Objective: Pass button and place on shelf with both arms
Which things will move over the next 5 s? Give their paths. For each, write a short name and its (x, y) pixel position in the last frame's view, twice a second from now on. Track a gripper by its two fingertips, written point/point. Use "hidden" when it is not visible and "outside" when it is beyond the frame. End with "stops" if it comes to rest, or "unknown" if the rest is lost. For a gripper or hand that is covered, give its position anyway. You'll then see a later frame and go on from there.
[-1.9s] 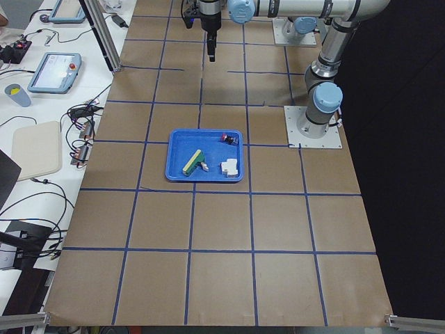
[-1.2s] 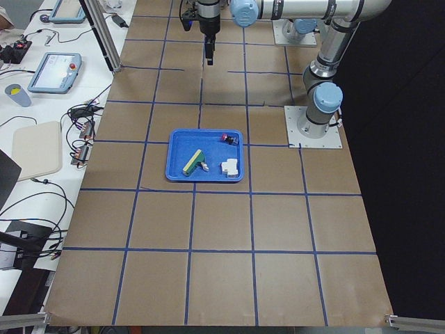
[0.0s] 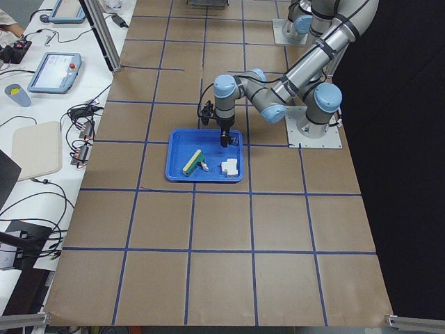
red and black push button: (229, 139) (229, 139) (228, 139) (227, 138) (214, 111) (203, 84) (207, 52) (211, 31) (213, 23) (216, 15) (216, 12)
robot's left gripper: (226, 147)/(228, 132) (234, 150)/(237, 135) (235, 148)/(238, 140) (232, 146)/(234, 141) (209, 127)/(214, 124) (200, 89)/(207, 88) (203, 55)/(210, 56) (208, 33)/(215, 33) (212, 24)/(218, 24) stops

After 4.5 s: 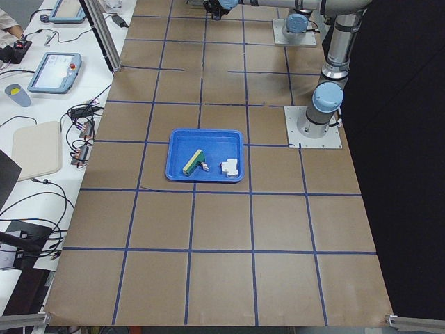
red and black push button: (216, 15) (216, 12) (217, 9) (217, 6) (217, 6) (217, 5) (217, 5) (217, 4) hidden hidden hidden
robot's left gripper: (212, 23)/(218, 23) (212, 21)/(218, 21) (210, 16)/(217, 16) (212, 13)/(218, 13) (212, 12)/(218, 12) (212, 12)/(219, 12) (212, 12)/(219, 12) (212, 11)/(218, 11) (207, 9)/(222, 9) (199, 24)/(217, 22) (193, 50)/(206, 41)
robot's right gripper: outside outside outside (225, 2)/(207, 1) (225, 2)/(208, 2) (220, 2)/(209, 1) (219, 3)/(210, 2) (218, 3)/(211, 2) (218, 3)/(211, 2) outside outside

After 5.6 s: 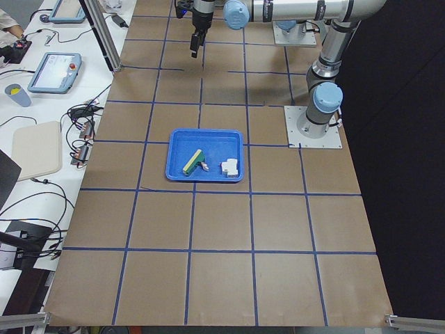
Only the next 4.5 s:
robot's left gripper: (195, 60)/(200, 49) (203, 63)/(206, 51) (208, 62)/(211, 50) (213, 61)/(215, 50) stops

